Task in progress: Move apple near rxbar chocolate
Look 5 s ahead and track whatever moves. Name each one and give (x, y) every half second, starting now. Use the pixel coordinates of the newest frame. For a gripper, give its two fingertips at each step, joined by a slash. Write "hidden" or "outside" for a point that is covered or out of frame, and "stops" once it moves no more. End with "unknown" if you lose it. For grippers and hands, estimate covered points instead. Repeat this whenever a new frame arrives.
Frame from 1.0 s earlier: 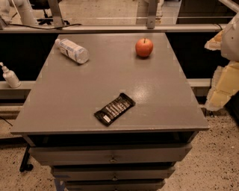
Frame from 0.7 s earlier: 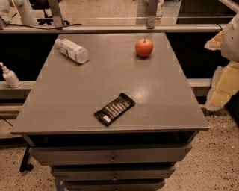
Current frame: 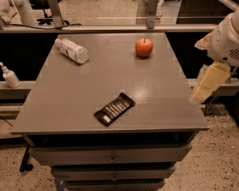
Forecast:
robot gripper with yellow fingers: (194, 101)/(196, 45) (176, 85)/(187, 39) (167, 75)/(183, 37) (160, 68)/(179, 36) (153, 61)/(174, 34) (145, 56)/(166, 35) (142, 54)/(160, 36) (141, 53)/(156, 39) (140, 51)/(151, 41) (141, 53)/(152, 42) (142, 55)/(154, 44)

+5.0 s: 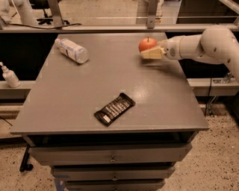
red apple: (148, 47) (148, 54) (150, 67) (150, 69) (149, 73) (146, 81) (144, 90) (144, 90) stops
robot gripper with yellow fingers: (142, 55)/(154, 44) (143, 63)/(155, 50) (145, 77)/(158, 62) (146, 79)/(158, 64) (145, 84)/(156, 68) (142, 93)/(154, 75) (140, 101)/(151, 82) (140, 103)/(151, 83) (140, 105)/(150, 84) (145, 110)/(153, 80) (155, 110)/(161, 73)

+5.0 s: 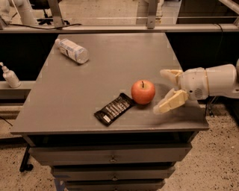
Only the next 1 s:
robot gripper with yellow fingers: (155, 110)/(161, 73) (172, 93)/(177, 54) (187, 74)/(195, 32)

